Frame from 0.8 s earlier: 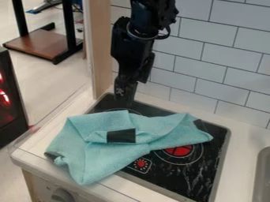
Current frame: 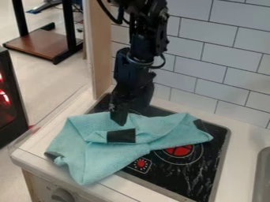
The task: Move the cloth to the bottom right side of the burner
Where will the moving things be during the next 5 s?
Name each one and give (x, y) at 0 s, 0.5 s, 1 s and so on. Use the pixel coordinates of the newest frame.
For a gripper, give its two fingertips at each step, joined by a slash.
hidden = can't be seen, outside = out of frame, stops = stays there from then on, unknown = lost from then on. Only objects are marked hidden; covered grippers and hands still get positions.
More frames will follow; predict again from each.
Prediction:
light blue cloth: (120, 142) (120, 142) (121, 141) (149, 136) (176, 132) (184, 134) (185, 146) stops
black robot gripper: (121, 125)/(144, 108) (114, 149)/(139, 129) (117, 151)/(128, 140) (142, 146)/(152, 137) (167, 141)/(176, 133) (174, 145)/(184, 137) (169, 148)/(197, 135) (166, 129)/(195, 116) (165, 122)/(195, 109) stops

